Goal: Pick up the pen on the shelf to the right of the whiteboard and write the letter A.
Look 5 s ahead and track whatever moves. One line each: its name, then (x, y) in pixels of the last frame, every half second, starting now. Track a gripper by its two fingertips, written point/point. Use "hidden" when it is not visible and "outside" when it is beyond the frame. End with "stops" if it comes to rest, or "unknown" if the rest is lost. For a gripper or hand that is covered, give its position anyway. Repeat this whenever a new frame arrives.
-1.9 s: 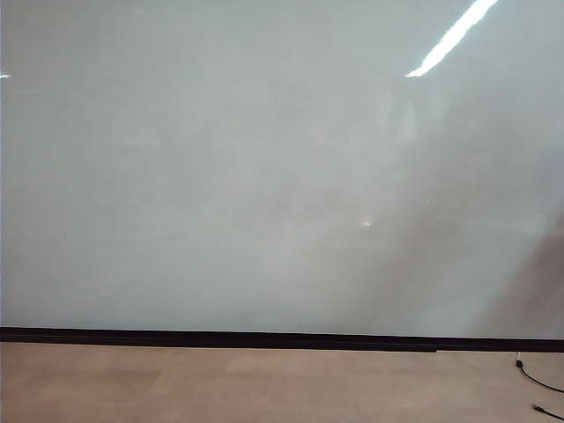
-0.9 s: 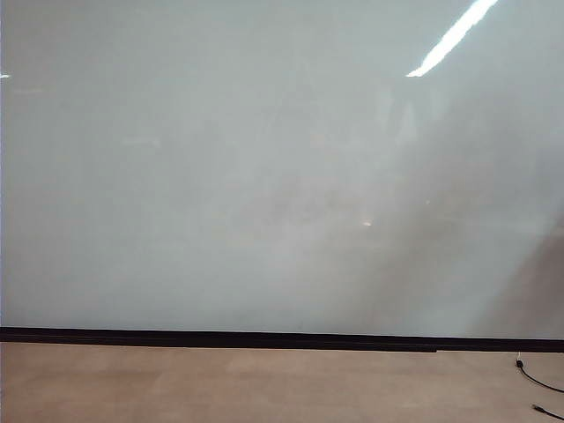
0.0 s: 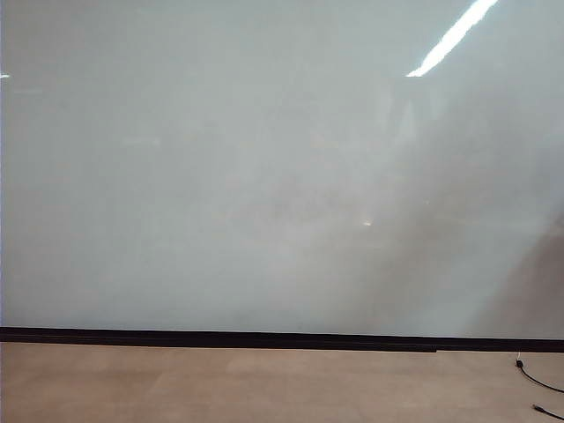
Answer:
white marker pen with black tip: hidden hidden hidden hidden hidden hidden hidden (435, 91) (391, 97) (339, 104) (290, 108)
robot's right gripper: outside outside outside outside outside outside outside (479, 86)/(486, 86) (317, 112)/(321, 112) (287, 111)/(291, 110) (293, 99)/(297, 98)

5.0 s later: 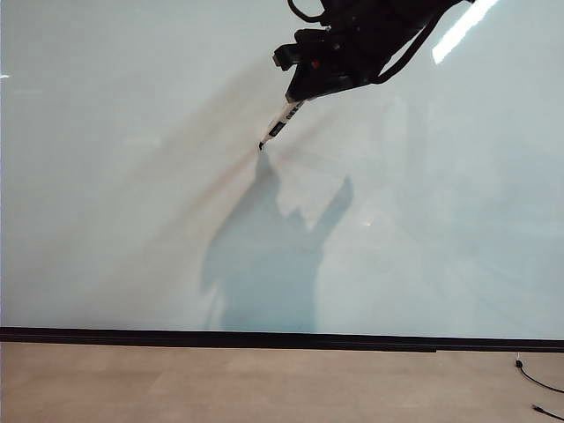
white marker pen with black tip: (289, 110) (316, 51) (324, 31) (324, 37) (327, 39) (333, 50) (341, 72) (350, 101) (360, 121) (329, 91) (307, 85)
robot's right gripper: (293, 100)/(297, 99) (324, 27)/(329, 26) (315, 16)/(320, 15) (330, 28)/(336, 31) (326, 23)/(331, 26) (335, 34)/(340, 37) (346, 58)/(351, 60) (353, 94)/(358, 95) (366, 118)/(372, 120) (324, 74)/(330, 75) (307, 77)/(313, 78)

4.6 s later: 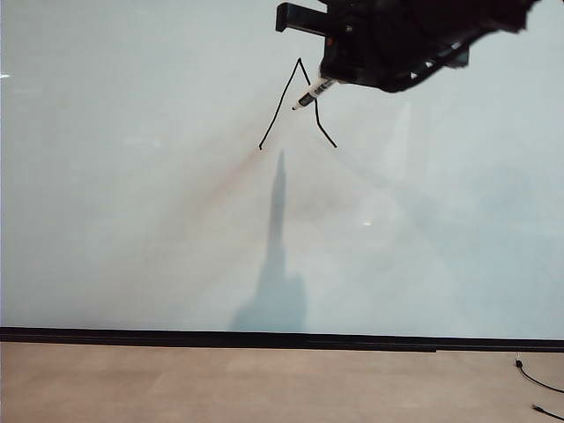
white marker pen with black tip: (323, 85) (306, 85) (300, 84) (312, 80) (335, 77) (344, 63) (373, 3) (464, 38) (497, 104) hidden hidden
robot's right gripper: (322, 73)/(328, 75) (307, 76)/(312, 76) (305, 75)/(310, 75) (313, 72)/(319, 72) (333, 68)/(339, 68) (332, 53)/(337, 53) outside outside (530, 86)/(536, 85) outside outside

